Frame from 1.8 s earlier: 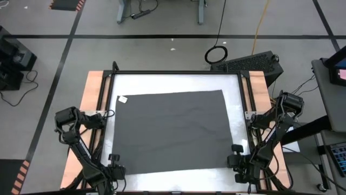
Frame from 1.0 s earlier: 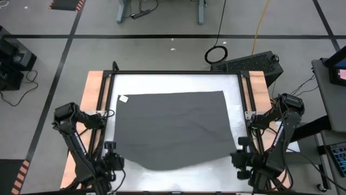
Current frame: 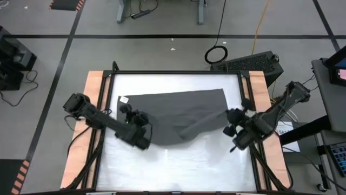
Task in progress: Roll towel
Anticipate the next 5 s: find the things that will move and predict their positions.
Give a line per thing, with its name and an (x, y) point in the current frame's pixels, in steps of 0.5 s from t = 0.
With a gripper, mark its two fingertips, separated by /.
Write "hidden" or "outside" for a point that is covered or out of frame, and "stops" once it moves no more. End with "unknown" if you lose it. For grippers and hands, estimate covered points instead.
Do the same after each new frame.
dark gray towel: (173, 115) (172, 109) (173, 107) (174, 108) (175, 108) (177, 108) (177, 108) (177, 108) (177, 108) (176, 110) (176, 115)
robot's left gripper: (137, 109)/(137, 109) (130, 90)/(130, 90) (123, 90)/(123, 90) (119, 98)/(120, 98) (123, 97)/(123, 97) (123, 93)/(124, 97) (125, 105)/(127, 112) (133, 112)/(135, 119) (136, 112)/(138, 119) (138, 105)/(137, 112) (146, 91)/(146, 97)
robot's right gripper: (227, 109)/(227, 109) (230, 95)/(230, 95) (226, 89)/(226, 89) (224, 86)/(224, 86) (225, 87)/(225, 87) (224, 86)/(225, 84) (224, 91)/(226, 87) (222, 107)/(224, 103) (215, 113)/(217, 110) (218, 132)/(220, 128) (202, 157)/(203, 152)

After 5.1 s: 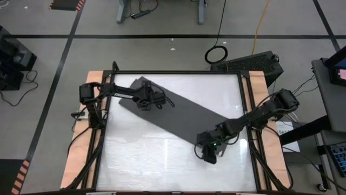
dark gray towel: (176, 116) (176, 116) (175, 116) (173, 115) (173, 115) (173, 116) (174, 118) (174, 120) (174, 126) (174, 134) (171, 127)
robot's left gripper: (147, 89)/(147, 95) (155, 108)/(157, 114) (157, 103)/(158, 109) (159, 96)/(159, 102) (184, 132)/(183, 139) (196, 157)/(193, 164) (198, 162)/(195, 170) (198, 166)/(198, 166) (193, 183)/(193, 183) (184, 173)/(184, 173) (171, 143)/(171, 143)
robot's right gripper: (202, 158)/(203, 153) (218, 134)/(219, 129) (217, 142)/(218, 137) (206, 153)/(207, 149) (216, 155)/(214, 149) (218, 156)/(216, 149) (217, 153)/(216, 147) (216, 152)/(216, 152) (218, 170)/(218, 170) (210, 156)/(210, 156) (193, 123)/(193, 123)

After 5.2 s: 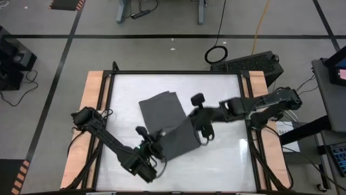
dark gray towel: (170, 126) (169, 123) (167, 121) (167, 118) (167, 114) (167, 112) (168, 110) stops
robot's left gripper: (162, 129)/(162, 129) (151, 110)/(152, 110) (143, 103)/(143, 104) (144, 99)/(144, 99) (150, 89)/(150, 89) (148, 92)/(148, 92) (142, 88)/(144, 91) (151, 95)/(154, 100) (157, 121)/(160, 127) (158, 113)/(161, 120) (156, 91)/(158, 97)
robot's right gripper: (189, 115)/(189, 115) (180, 99)/(180, 99) (171, 94)/(171, 94) (173, 91)/(173, 91) (181, 79)/(181, 79) (181, 83)/(181, 83) (181, 79)/(181, 77) (183, 80)/(184, 74) (172, 90)/(171, 83) (177, 101)/(176, 95) (188, 123)/(186, 118)

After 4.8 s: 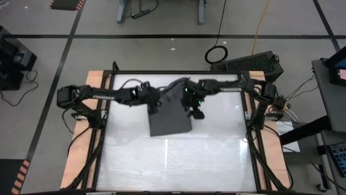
dark gray towel: (169, 108) (169, 108) (169, 108) (169, 107) (169, 105) (169, 109) (169, 113) (170, 114) (171, 116) stops
robot's left gripper: (156, 94)/(158, 100) (160, 91)/(160, 98) (162, 87)/(163, 93) (163, 88)/(164, 91) (163, 88)/(163, 89) (150, 83)/(150, 83) (150, 95)/(150, 95) (152, 96)/(152, 97) (151, 97)/(151, 98) (152, 98)/(152, 99) (149, 93)/(151, 97)
robot's right gripper: (187, 117)/(185, 112) (186, 125)/(184, 120) (185, 128)/(183, 123) (186, 129)/(184, 124) (188, 132)/(186, 127) (191, 135)/(189, 131) (185, 137)/(182, 130) (175, 135)/(173, 129) (177, 131)/(177, 131) (182, 140)/(180, 134) (189, 142)/(185, 134)

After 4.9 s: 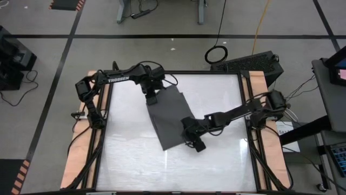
dark gray towel: (172, 117) (172, 117) (174, 120) (176, 123) (178, 126) (176, 127) (176, 126) (175, 128) stops
robot's left gripper: (151, 95)/(152, 98) (155, 98)/(156, 105) (168, 135)/(166, 143) (166, 145)/(163, 153) (158, 151)/(156, 157) (158, 152)/(156, 158) (154, 152)/(152, 158) (165, 144)/(163, 151) (170, 102)/(172, 108) (163, 93)/(166, 98) (159, 95)/(164, 102)
robot's right gripper: (185, 144)/(181, 135) (199, 139)/(196, 132) (197, 136)/(195, 129) (198, 139)/(196, 132) (195, 143)/(193, 136) (187, 123)/(187, 116) (195, 117)/(195, 111) (193, 128)/(192, 121) (192, 115)/(194, 109) (193, 103)/(196, 99) (189, 105)/(192, 101)

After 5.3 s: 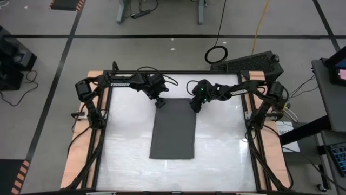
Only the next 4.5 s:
dark gray towel: (174, 129) (174, 129) (174, 129) (175, 126) (177, 124) (182, 115) (182, 116) (183, 126) (183, 124) (184, 120)
robot's left gripper: (159, 97)/(163, 104) (161, 98)/(164, 103) (163, 101)/(163, 102) (163, 102)/(163, 102) (164, 98)/(164, 99) (164, 90)/(164, 90) (162, 130)/(161, 130) (162, 169)/(162, 169) (169, 129)/(169, 129) (170, 100)/(170, 100)
robot's right gripper: (191, 103)/(193, 100) (190, 103)/(192, 100) (189, 103)/(193, 97) (189, 105)/(191, 101) (193, 101)/(193, 101) (200, 90)/(200, 90) (208, 127)/(208, 127) (207, 166)/(207, 166) (206, 129)/(206, 129) (200, 98)/(200, 98)

